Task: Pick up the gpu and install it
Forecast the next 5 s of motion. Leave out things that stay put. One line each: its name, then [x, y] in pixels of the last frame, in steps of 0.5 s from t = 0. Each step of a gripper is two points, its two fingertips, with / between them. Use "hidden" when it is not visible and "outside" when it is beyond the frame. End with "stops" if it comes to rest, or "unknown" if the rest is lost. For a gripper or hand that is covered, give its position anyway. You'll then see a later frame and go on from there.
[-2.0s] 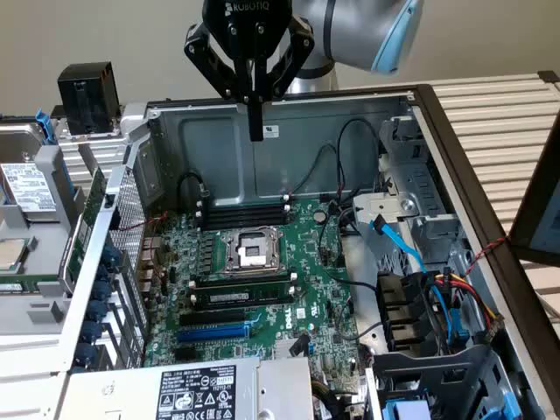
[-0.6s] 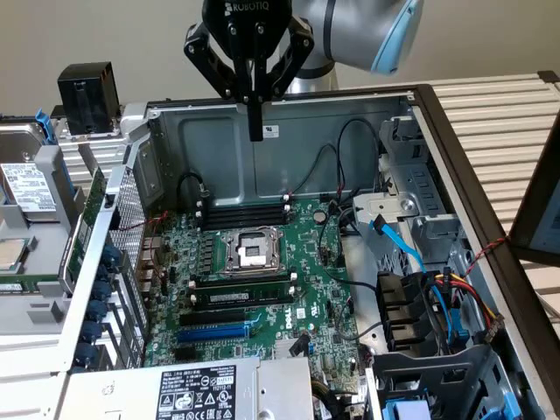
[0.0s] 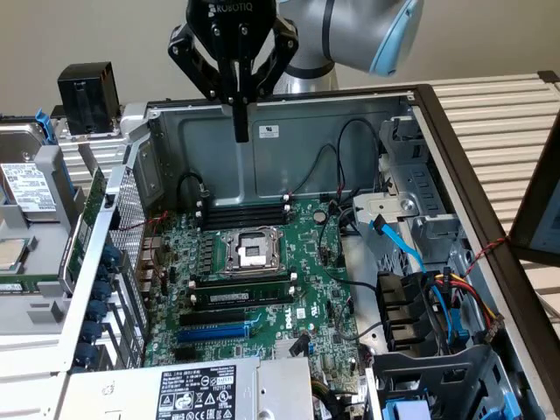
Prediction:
black Robotiq gripper: [239, 142]/[246, 141] [221, 142]/[228, 142] [202, 142]/[209, 142] [182, 141]/[189, 141] [161, 142]/[168, 142] [140, 142]/[147, 142] [124, 142]/[131, 142] [111, 140]/[118, 140] [98, 138]/[105, 138] [85, 137]/[92, 136] [70, 134]/[77, 133]

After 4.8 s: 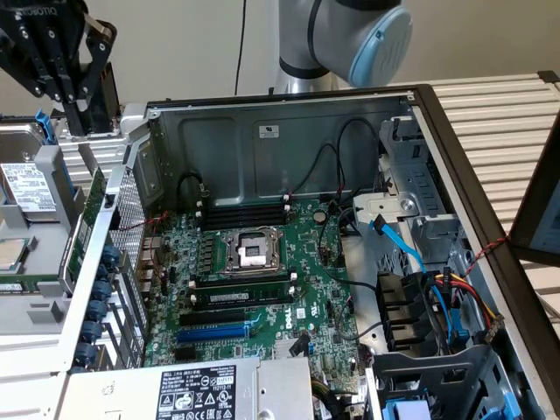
black Robotiq gripper: [77, 136]/[84, 135] [60, 133]/[66, 132] [42, 134]/[48, 134] [28, 134]/[35, 133] [17, 133]/[23, 132] [10, 132]/[16, 131] [6, 130]/[12, 130] [2, 129]/[8, 129] [0, 129]/[4, 129] stops

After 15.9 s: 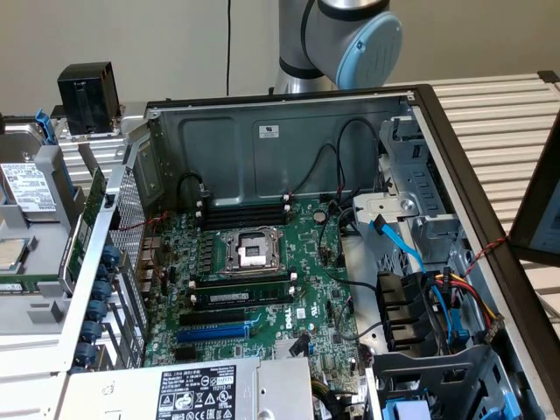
black Robotiq gripper: [0, 135]/[0, 132] [0, 135]/[0, 133] [0, 136]/[0, 133] [0, 137]/[0, 134] [0, 139]/[1, 137] [0, 143]/[3, 140] [2, 147]/[6, 144] [4, 150]/[8, 147] [7, 153]/[10, 150] [8, 154]/[12, 152] [10, 156]/[13, 154]

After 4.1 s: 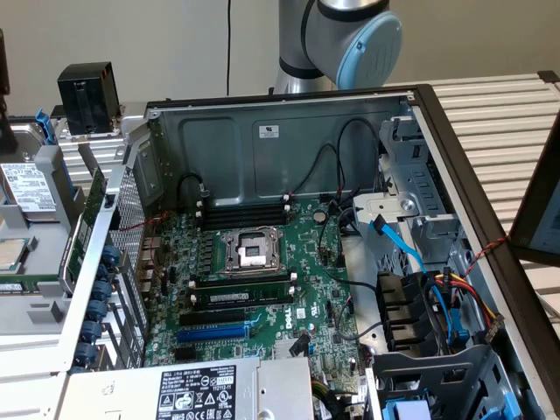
black Robotiq gripper: [7, 153]/[10, 150] [9, 155]/[12, 152] [10, 156]/[14, 154] [12, 158]/[16, 156] [14, 161]/[17, 158] [15, 164]/[19, 161] [16, 166]/[21, 162] [14, 169]/[25, 161] [11, 173]/[29, 158] [8, 177]/[34, 155] [9, 179]/[37, 158]

